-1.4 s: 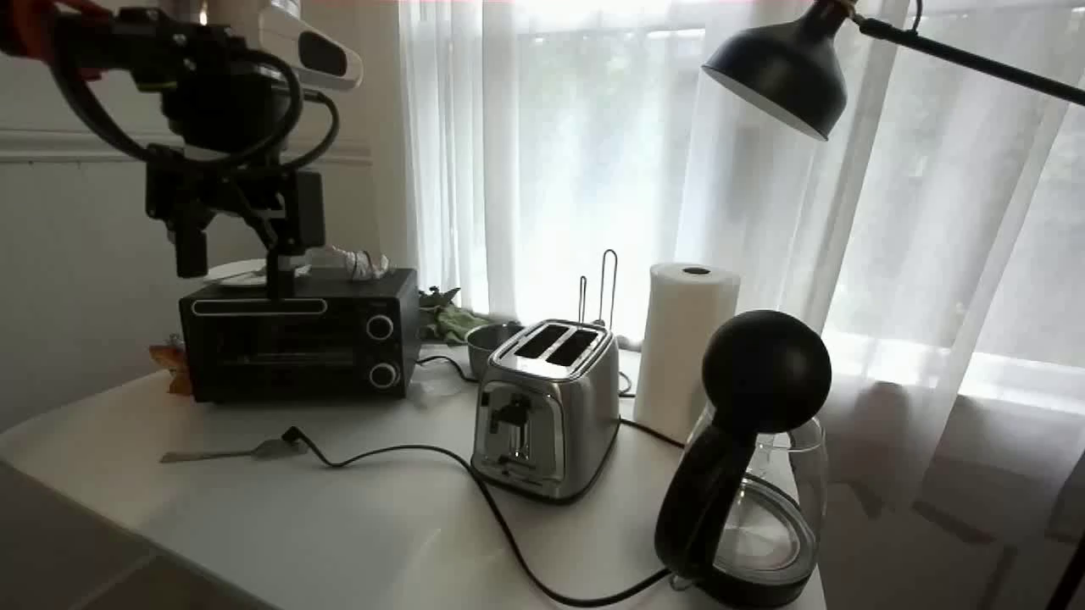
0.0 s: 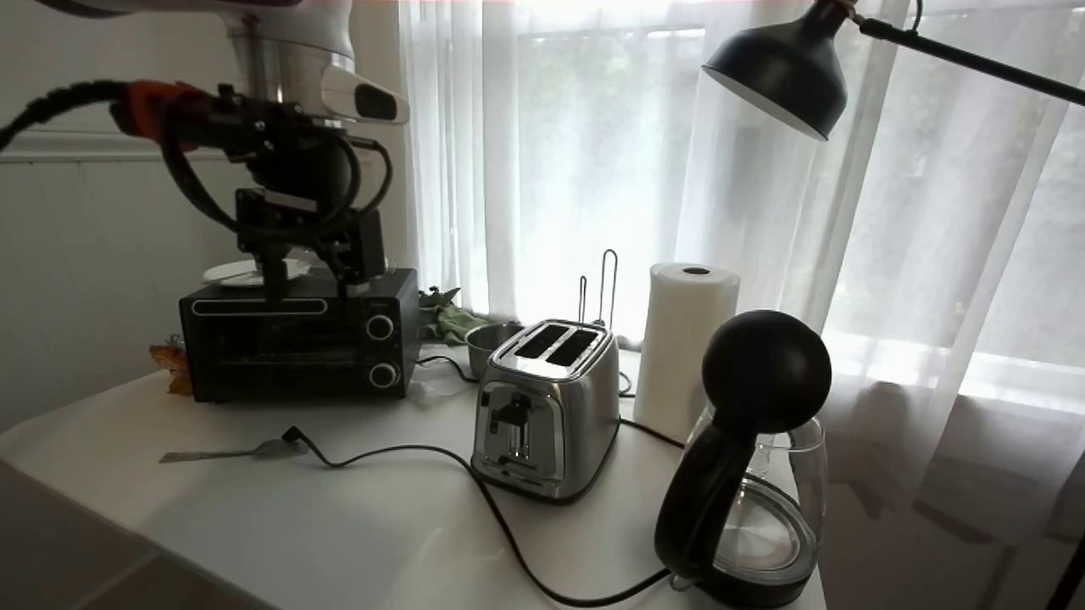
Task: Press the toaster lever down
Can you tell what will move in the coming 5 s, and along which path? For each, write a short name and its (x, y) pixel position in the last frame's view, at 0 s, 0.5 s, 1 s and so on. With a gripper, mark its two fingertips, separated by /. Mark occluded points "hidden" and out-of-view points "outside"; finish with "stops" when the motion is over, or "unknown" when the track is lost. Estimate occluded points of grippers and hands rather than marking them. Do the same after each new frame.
black toaster lever: (510, 412) (510, 412) (510, 412) (510, 412) (510, 414) (510, 424) (510, 442) (510, 456) (510, 463) (510, 451) (510, 421)
gripper: (351, 319)/(285, 301) (423, 375)/(363, 357) (466, 402)/(429, 387) (489, 398)/(483, 395) (507, 409)/(506, 409) (507, 422)/(506, 422) (509, 441)/(508, 441) (508, 461)/(507, 460) (508, 460)/(508, 459) (510, 451)/(510, 451) (498, 414)/(497, 414)

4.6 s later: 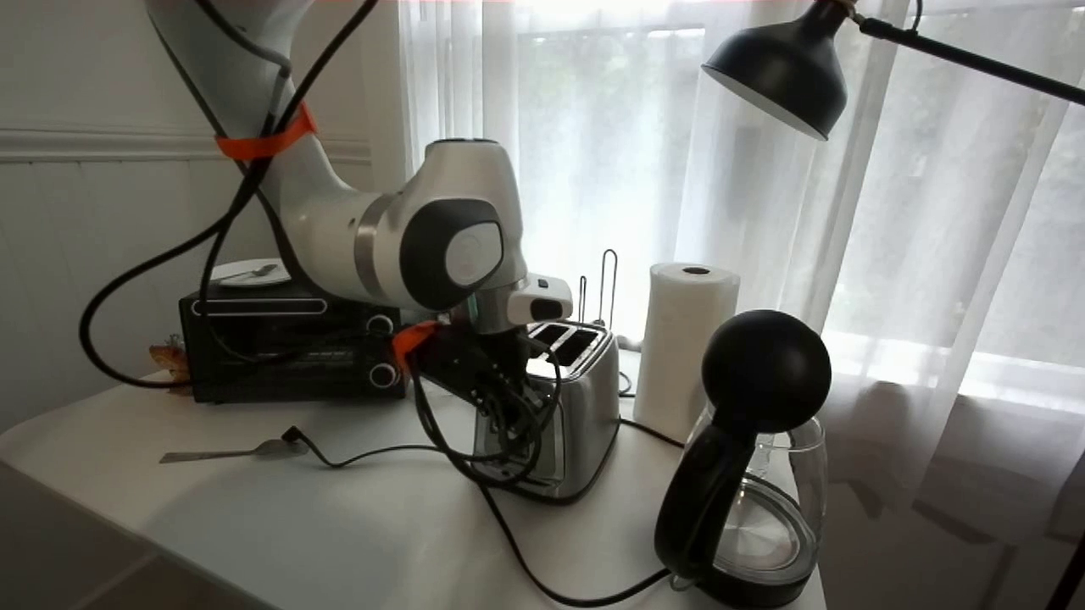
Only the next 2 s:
black toaster lever: (510, 447) (510, 414) stops
gripper: (510, 448)/(509, 448) (489, 403)/(489, 403) (427, 335)/(420, 333) (370, 275)/(339, 261) (337, 234)/(290, 211)

